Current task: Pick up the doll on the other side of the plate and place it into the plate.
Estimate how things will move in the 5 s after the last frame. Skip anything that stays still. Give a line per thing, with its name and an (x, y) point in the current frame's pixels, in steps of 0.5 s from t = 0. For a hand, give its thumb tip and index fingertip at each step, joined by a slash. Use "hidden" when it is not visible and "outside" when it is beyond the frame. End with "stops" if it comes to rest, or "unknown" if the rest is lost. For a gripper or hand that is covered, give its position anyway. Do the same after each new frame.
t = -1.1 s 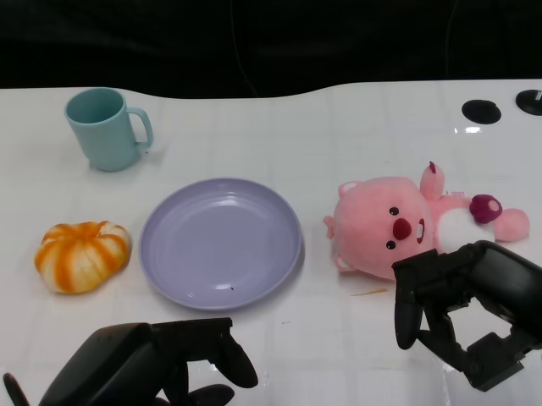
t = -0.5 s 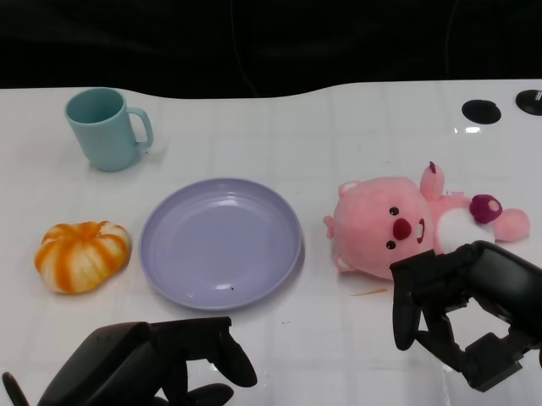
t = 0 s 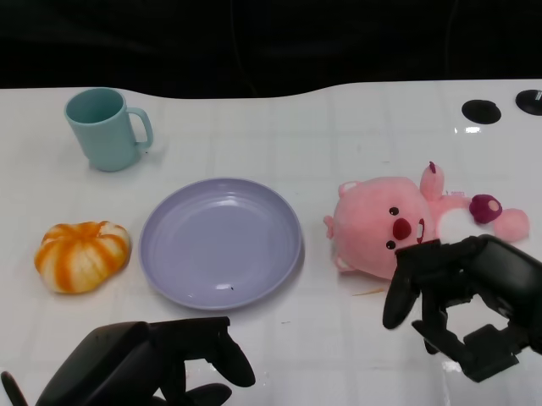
pink plush doll: (415, 228) (415, 228) (415, 228) (415, 227) (413, 225) (412, 222) (407, 212) (404, 201) (399, 197) (397, 196) (400, 192)
left black robot hand: (229, 391)/(250, 382) (227, 389)/(248, 381) (225, 388)/(247, 380) (224, 388)/(245, 380) (223, 391)/(244, 383) (223, 393)/(243, 386) (224, 402)/(247, 395) (218, 404)/(243, 404) (211, 404)/(235, 402) stops
right black robot hand: (414, 324)/(389, 326) (425, 310)/(405, 276) (436, 295)/(421, 227) (442, 282)/(431, 197) (439, 270)/(432, 199) (436, 258)/(433, 200) (426, 240)/(422, 188) (420, 226)/(416, 177) (418, 225)/(409, 175) (415, 222)/(406, 173) (426, 211)/(416, 168)

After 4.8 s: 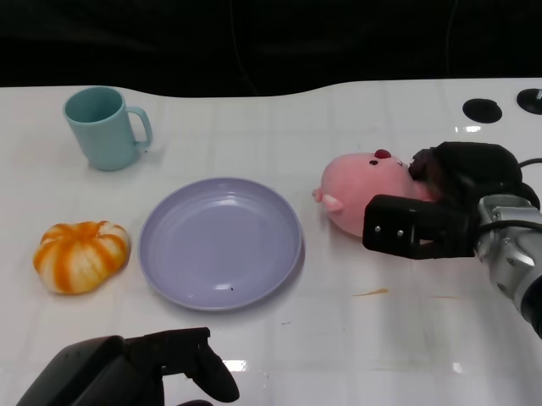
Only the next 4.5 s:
pink plush doll: (398, 196) (403, 185) (351, 173) (264, 168) (215, 212) (219, 243) (222, 248) stops
left black robot hand: (211, 404)/(234, 398) (211, 404)/(235, 400) (216, 404)/(239, 398) (222, 404)/(244, 396) (225, 404)/(247, 397) (227, 402)/(248, 395) (235, 401)/(256, 395) (239, 401)/(261, 395) (236, 399)/(258, 393) (230, 400)/(252, 395)
right black robot hand: (419, 214)/(411, 172) (435, 207)/(423, 163) (393, 196)/(374, 149) (315, 191)/(287, 140) (266, 212)/(230, 173) (254, 226)/(213, 172) (281, 227)/(242, 172) (333, 243)/(299, 209) (380, 277)/(357, 266) (398, 302)/(383, 302)

